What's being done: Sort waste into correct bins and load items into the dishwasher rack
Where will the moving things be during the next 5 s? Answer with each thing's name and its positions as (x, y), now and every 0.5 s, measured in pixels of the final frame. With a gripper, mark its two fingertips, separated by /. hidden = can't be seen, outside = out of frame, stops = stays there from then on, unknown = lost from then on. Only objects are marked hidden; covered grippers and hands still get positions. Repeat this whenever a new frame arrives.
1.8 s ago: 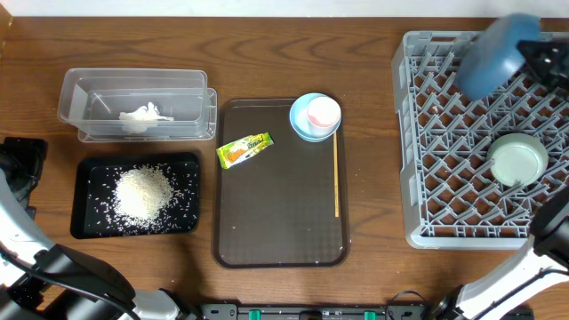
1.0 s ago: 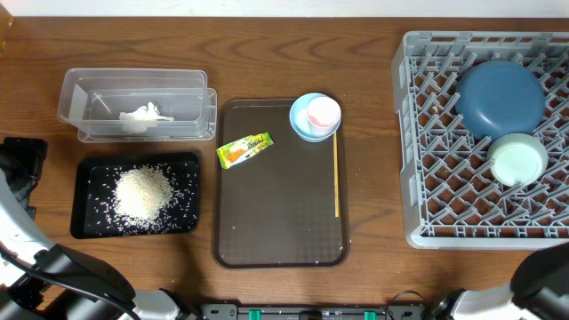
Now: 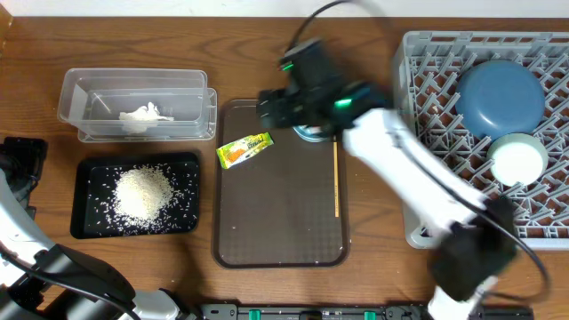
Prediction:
pink cup: hidden hidden (324, 116) (324, 116) (323, 115) (330, 104) (456, 71) (550, 77) (546, 105) (545, 116) (555, 125)
robot's right gripper: (252, 114)/(289, 112) (243, 133)/(279, 129) (308, 83)/(330, 83) (297, 102)/(316, 101) (299, 114)/(309, 113) (307, 99)/(307, 99) (479, 37)/(479, 37) outside (567, 102)/(567, 102) outside outside

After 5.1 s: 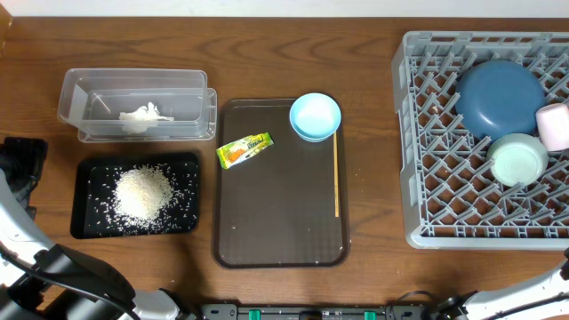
pink cup: (557, 126) (553, 148) hidden (553, 148) stops
small light blue bowl: (315, 117) (315, 117) (315, 117) (315, 117) hidden (317, 122) (349, 62) (557, 44) (560, 51) (563, 67) (566, 85)
robot's right gripper: outside outside (413, 53)/(453, 69) (288, 106)/(324, 98) (284, 128)/(299, 123) (292, 126)/(292, 126) (338, 44)/(338, 44) (564, 23)/(564, 23) outside outside outside

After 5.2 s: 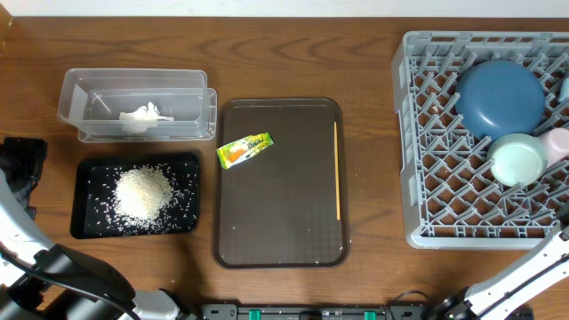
small light blue bowl: (567, 92) (565, 103) (565, 103) hidden hidden hidden hidden hidden hidden hidden hidden
robot's left gripper: (31, 206)/(41, 159) (31, 206)/(41, 159) (31, 206)/(41, 159) (31, 206)/(41, 159) (31, 206)/(41, 159) (72, 197)/(74, 149) (159, 162)/(177, 126) (231, 128)/(270, 130) (224, 122)/(259, 139) (237, 132)/(262, 149) (245, 140)/(264, 153)
robot's right gripper: outside outside outside/(533, 20) (402, 18)/(449, 34) (459, 41)/(509, 62) stops

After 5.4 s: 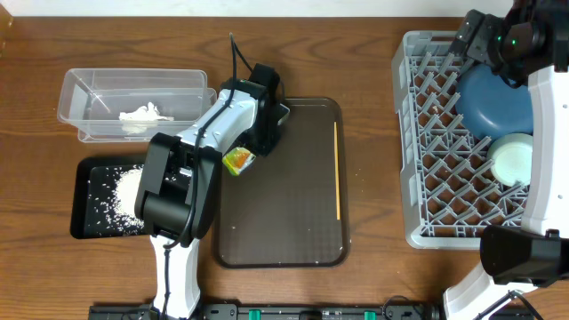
yellow-green snack wrapper: (246, 153) (224, 120) (176, 80) (148, 87) (146, 98) stops
robot's left gripper: (257, 147)/(260, 150) (258, 94)/(259, 94) (166, 46)/(167, 45) (116, 67)/(140, 48) (87, 56)/(119, 29) (74, 171)/(111, 132) (91, 203)/(128, 163) (73, 205)/(112, 164) stops
robot's right gripper: (460, 41)/(511, 63) (460, 41)/(511, 63) (460, 41)/(511, 63) (460, 41)/(511, 63) (460, 41)/(511, 63) (460, 41)/(511, 63) (460, 41)/(511, 63) (458, 40)/(508, 62) (336, 90)/(382, 96) (307, 162)/(343, 155) (309, 173)/(338, 169)

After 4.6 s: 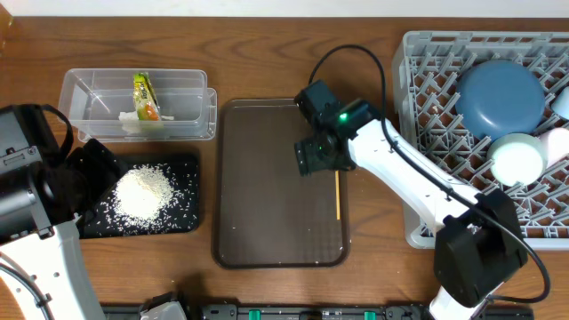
wooden chopstick: (337, 171) (337, 171) (337, 171) (332, 171) (338, 146) (362, 118) (436, 83) (427, 97) (418, 112) stops
robot's right gripper: (305, 164)/(339, 157) (309, 174)/(338, 170) (309, 178)/(338, 175) (318, 175)/(331, 174) (321, 173)/(321, 173) (369, 104)/(369, 104) (442, 88)/(442, 88) (419, 93)/(453, 94) (423, 115)/(459, 122) (397, 196)/(445, 201) (399, 197)/(448, 202)

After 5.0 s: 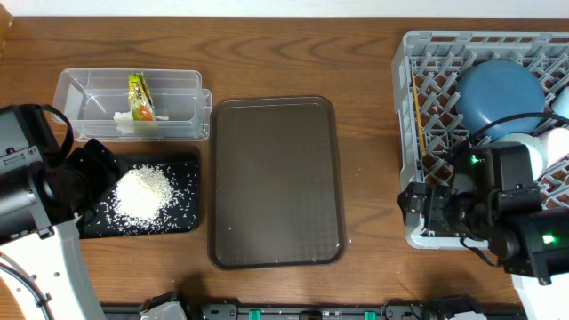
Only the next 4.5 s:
robot's left gripper: (72, 205)/(112, 164) (72, 205)/(112, 164) (72, 205)/(112, 164) (72, 205)/(112, 164) (72, 205)/(112, 164) (72, 205)/(112, 164) (72, 205)/(112, 164) (72, 205)/(112, 164) (70, 207)/(111, 166) (111, 180)/(160, 156)
robot's right gripper: (399, 197)/(448, 202) (396, 185)/(440, 180) (403, 184)/(448, 174) (423, 180)/(471, 182) (423, 180)/(473, 182) stops

